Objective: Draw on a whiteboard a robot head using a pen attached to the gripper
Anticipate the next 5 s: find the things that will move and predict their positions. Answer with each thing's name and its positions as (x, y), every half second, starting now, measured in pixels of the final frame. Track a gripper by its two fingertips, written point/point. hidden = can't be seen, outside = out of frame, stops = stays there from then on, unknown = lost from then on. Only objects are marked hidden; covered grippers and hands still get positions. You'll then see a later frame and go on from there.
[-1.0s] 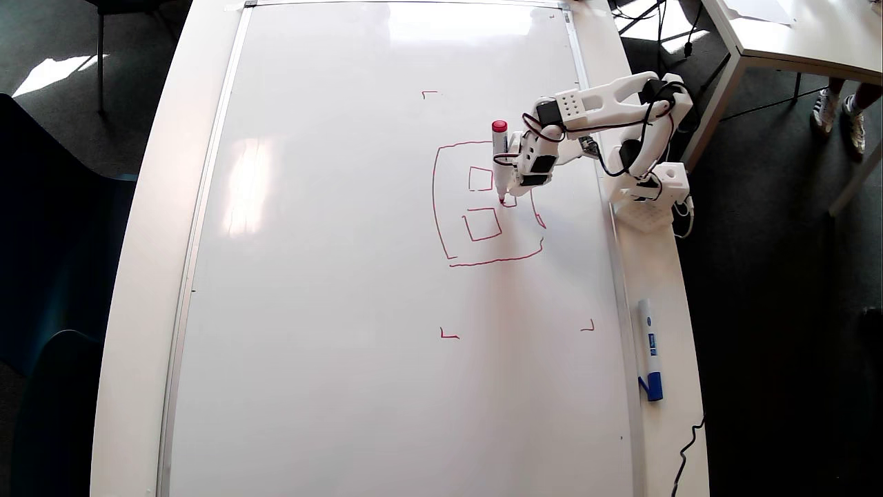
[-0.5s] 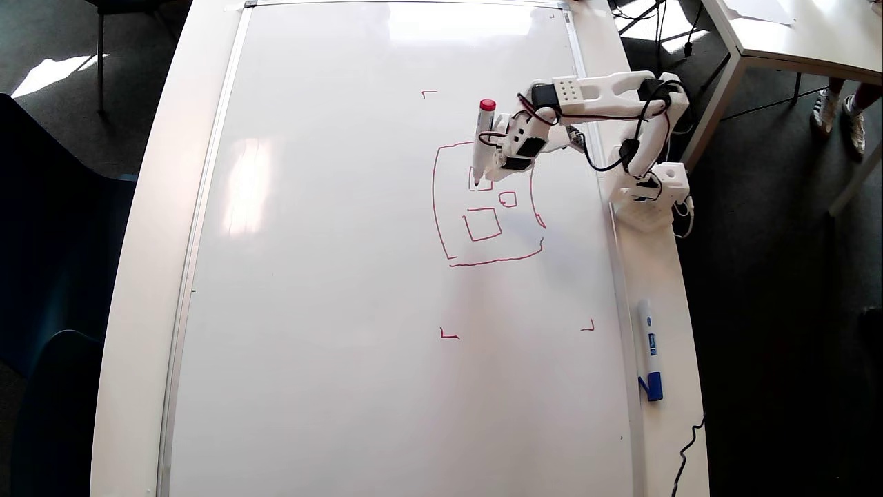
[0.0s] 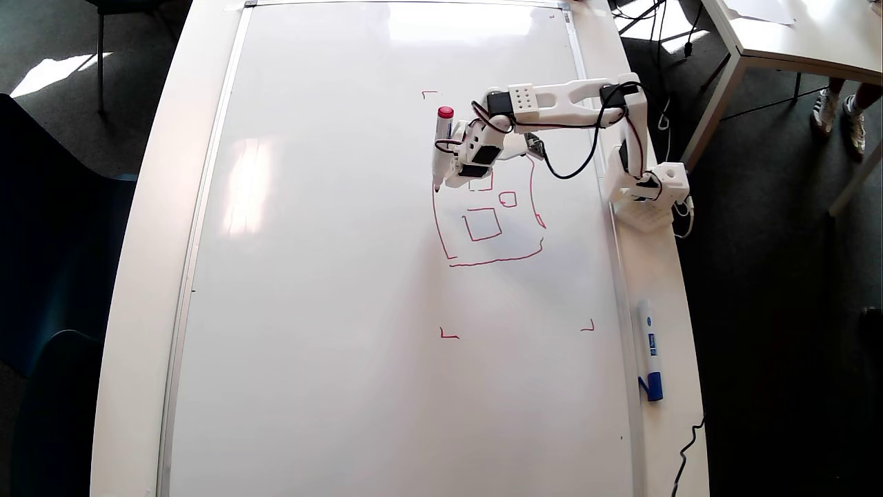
red-capped whiteboard marker: (441, 149) (439, 158) (437, 164) (437, 168) (424, 170) (410, 171) (407, 180) (395, 170) (400, 165) (410, 160) (414, 137)
gripper: (448, 185)/(447, 185) (442, 194)/(442, 194) (448, 199)/(448, 199) (448, 203)/(448, 203) (444, 204)/(444, 204) (418, 208)/(418, 208) (417, 219)/(417, 219) (397, 212)/(397, 212) (412, 199)/(412, 199) (420, 213)/(420, 212) (409, 180)/(409, 180)

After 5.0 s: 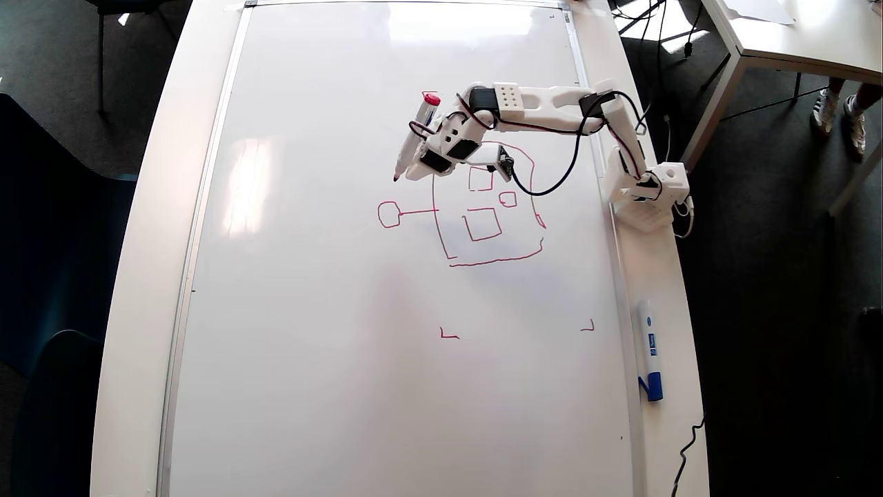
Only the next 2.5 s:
red-capped whiteboard marker: (414, 137) (470, 66) (559, 29) (628, 31) (661, 49) (672, 59)
gripper: (409, 180)/(409, 180) (439, 86)/(439, 85) (534, 31)/(534, 31) (646, 10)/(646, 10) (695, 45)/(695, 45) (715, 53)/(715, 53)

